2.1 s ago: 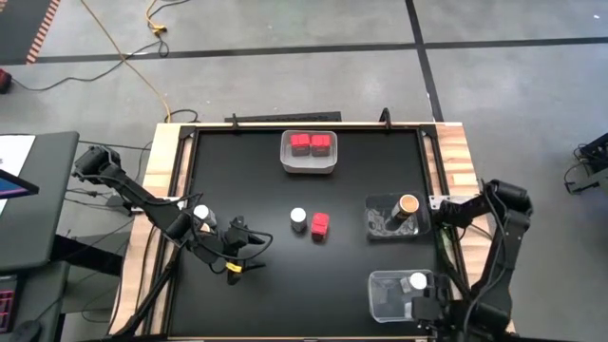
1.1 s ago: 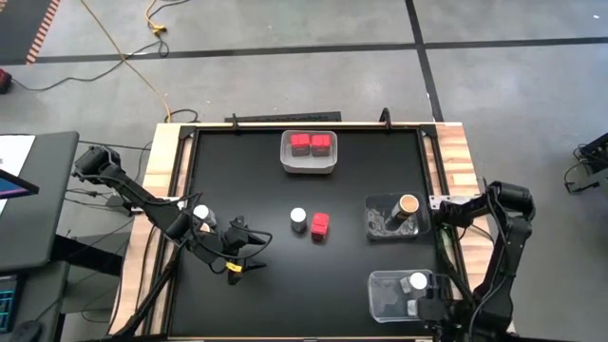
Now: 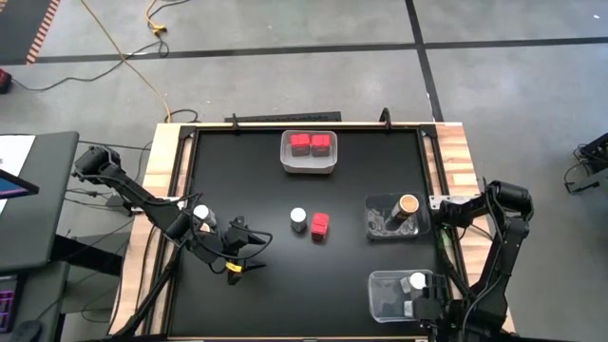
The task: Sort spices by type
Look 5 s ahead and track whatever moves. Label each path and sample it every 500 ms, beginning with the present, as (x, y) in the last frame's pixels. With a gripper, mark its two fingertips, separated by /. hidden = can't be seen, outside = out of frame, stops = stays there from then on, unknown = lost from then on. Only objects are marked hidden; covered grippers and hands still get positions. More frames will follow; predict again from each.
robot's left gripper: (266, 246)/(265, 266) (266, 246)/(265, 266) (266, 246)/(265, 266) (266, 246)/(265, 266) (266, 246)/(265, 266) (266, 246)/(265, 266) (265, 245)/(266, 264) (252, 226)/(257, 243) (254, 204)/(262, 219) (254, 197)/(263, 210) (253, 196)/(264, 208)
robot's right gripper: (416, 317)/(415, 299) (416, 318)/(415, 300) (418, 318)/(416, 299) (418, 321)/(416, 295) (426, 323)/(423, 294) (406, 325)/(409, 294) (362, 282)/(373, 256) (352, 249)/(362, 227) (345, 243)/(347, 221) (340, 217)/(334, 197) (335, 225)/(318, 214)

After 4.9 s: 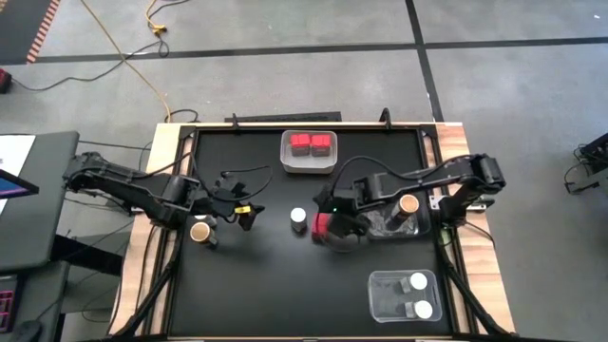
red spice tin: (319, 227) (319, 227) (319, 227) (318, 213) (319, 176) (306, 159) (309, 156) (311, 157) (314, 158) stops
robot's right gripper: (337, 224)/(320, 211) (330, 232)/(312, 222) (328, 229)/(311, 219) (332, 230)/(320, 222) (330, 190)/(325, 175) (309, 159)/(306, 146) (311, 155)/(310, 142) (316, 163)/(316, 151) (317, 163)/(317, 150) (317, 165)/(318, 145) (317, 161)/(318, 141)

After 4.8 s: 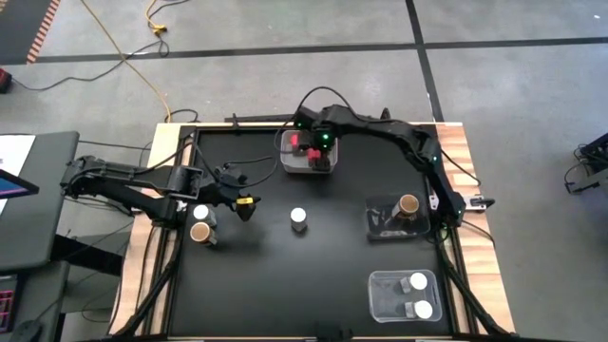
spice jar with tan lid: (203, 235) (203, 235) (203, 235) (203, 235) (203, 235) (203, 235) (203, 235) (203, 235) (204, 235) (214, 236) (233, 235)
robot's left gripper: (249, 185)/(260, 199) (250, 185)/(259, 199) (250, 189)/(259, 203) (239, 189)/(250, 203) (192, 208)/(211, 211) (190, 215)/(209, 219) (184, 228)/(210, 233) (189, 230)/(214, 235) (189, 235)/(214, 239) (196, 236)/(214, 238) (219, 240)/(235, 240)
robot's right gripper: (317, 164)/(318, 144) (322, 161)/(328, 141) (324, 182)/(331, 159) (330, 216)/(340, 195) (326, 223)/(334, 201) stops

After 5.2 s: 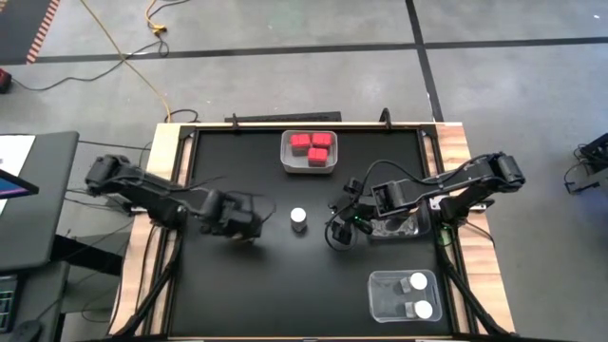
spice jar with tan lid: (241, 233) (264, 200) (274, 201) stops
robot's left gripper: (229, 233)/(246, 235) (254, 196)/(270, 201) (263, 199)/(279, 204) (262, 197)/(280, 203) (254, 198)/(274, 205) (255, 187)/(273, 199) (247, 176)/(252, 198) (232, 187)/(231, 210) (219, 186)/(218, 207) stops
robot's right gripper: (325, 224)/(332, 201) (325, 226)/(333, 203) (325, 226)/(333, 203) (326, 226)/(333, 203) (326, 226)/(333, 203) (312, 214)/(322, 193) (289, 197)/(301, 179) (264, 197)/(279, 179) (262, 196)/(278, 182) stops

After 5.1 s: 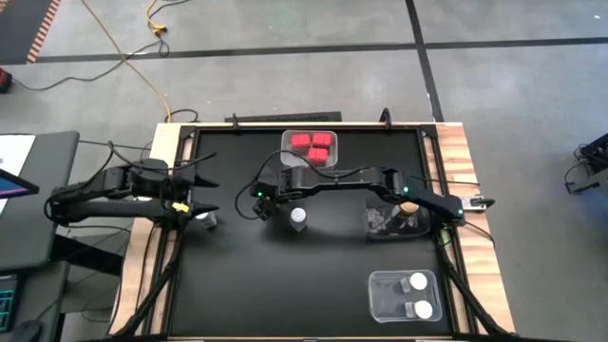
spice jar with tan lid: (270, 199) (271, 198) (288, 195) (328, 202) (371, 212) (379, 218) stops
robot's right gripper: (263, 202)/(278, 187) (265, 199)/(279, 187) (279, 187)/(291, 171) (330, 202)/(340, 183) (374, 213)/(385, 195) (381, 221)/(389, 204) (376, 221)/(384, 205) (375, 216)/(383, 201) stops

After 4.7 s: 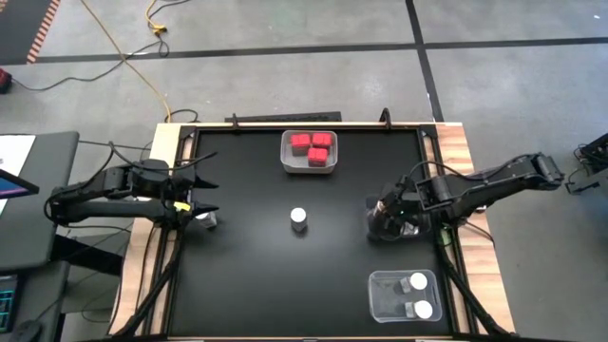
robot's right gripper: (379, 215)/(386, 198) (376, 215)/(383, 198) (378, 216)/(385, 199) (377, 218)/(385, 197) (376, 213)/(386, 191) (349, 212)/(357, 190) (308, 214)/(320, 195) (283, 213)/(297, 195) (287, 218)/(302, 202) (294, 223)/(308, 207) (291, 222)/(304, 208)

